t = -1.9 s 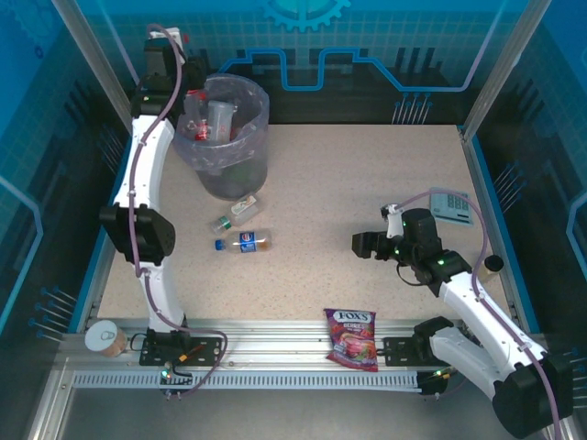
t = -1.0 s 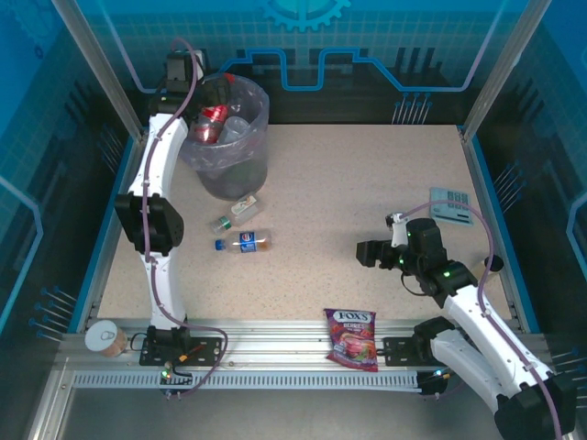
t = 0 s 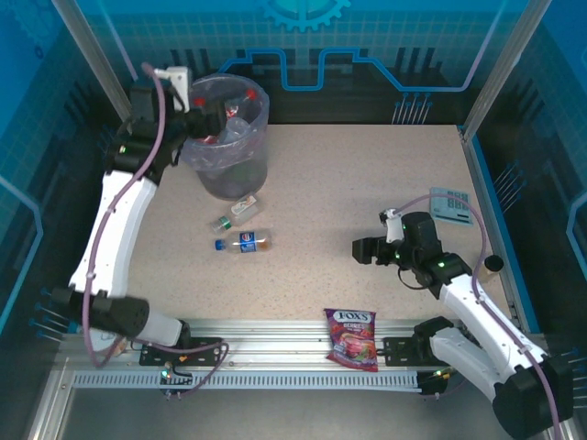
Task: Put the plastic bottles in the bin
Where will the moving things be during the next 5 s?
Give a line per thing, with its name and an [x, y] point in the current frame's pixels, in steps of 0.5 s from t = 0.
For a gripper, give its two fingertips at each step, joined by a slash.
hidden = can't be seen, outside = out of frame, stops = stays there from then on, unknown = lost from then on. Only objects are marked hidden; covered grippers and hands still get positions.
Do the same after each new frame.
small Pepsi bottle with blue cap: [245, 242] [245, 242] [245, 242] [244, 242] [242, 246] [241, 259] [243, 273] [248, 243] [254, 202] [214, 120] [196, 90]
robot's left gripper: [179, 109]/[217, 108] [188, 199]/[219, 191] [232, 231]/[264, 238] [243, 229]/[269, 245] [241, 234]/[266, 245] [236, 247]/[264, 254] [238, 262]/[262, 265] [245, 260]/[264, 264] [262, 219]/[281, 223] [197, 96]/[219, 92] [177, 68]/[199, 64]
robot's right gripper: [355, 245]/[378, 242] [350, 236]/[374, 231] [350, 231]/[374, 226] [351, 232]/[376, 227] [351, 233]/[375, 226] [351, 234]/[375, 228] [351, 234]/[375, 228] [352, 234]/[376, 228] [353, 235]/[377, 229] [357, 237]/[382, 231] [362, 241]/[387, 234]

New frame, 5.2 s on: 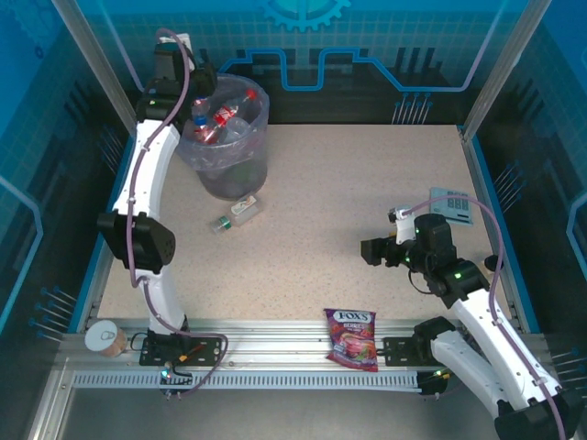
small Pepsi bottle with blue cap: [198, 93] [198, 100] [198, 107] [198, 115] stops
clear bottle with green neck band: [238, 213] [238, 213] [238, 213] [238, 213] [239, 214] [240, 215] [241, 215] [245, 215] [243, 215] [241, 212] [237, 191]
robot's left gripper: [183, 75]/[205, 71] [190, 94]/[221, 93] [187, 99]/[222, 99] [170, 160]/[208, 161] [194, 223]/[224, 214] [213, 223]/[239, 215] [231, 231]/[260, 229] [225, 216]/[256, 214] [230, 217]/[250, 215] [228, 215]/[246, 213] [219, 178]/[239, 179]
robot's right gripper: [364, 242]/[389, 236] [365, 243]/[390, 236] [364, 242]/[389, 236] [354, 227]/[379, 221] [356, 223]/[381, 217] [360, 224]/[386, 217] stops

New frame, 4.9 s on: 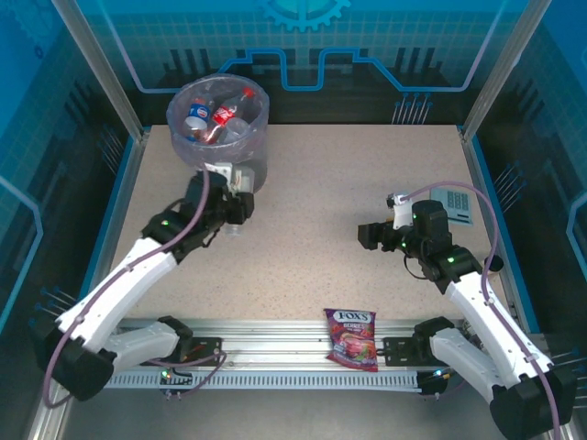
clear bottle with green neck band: [238, 198] [229, 165] [219, 132] [212, 106] [212, 111] [214, 117] stops
robot's left gripper: [228, 197]/[247, 198] [193, 124]/[212, 122] [202, 86]/[219, 84] [206, 109]/[223, 108] [202, 111]/[225, 109] [191, 102]/[225, 98] [168, 156]/[205, 152] [178, 222]/[211, 215] [184, 214]/[216, 211] [184, 206]/[215, 203] [185, 204]/[216, 200]
robot's right gripper: [361, 227]/[386, 221] [363, 228]/[389, 222] [368, 231]/[394, 225] [369, 231]/[396, 225] [369, 231]/[395, 225] [366, 230]/[391, 225] [362, 214]/[394, 208] [377, 210]/[410, 206] [378, 210]/[411, 207] [382, 207]/[413, 204] [382, 205]/[414, 203]

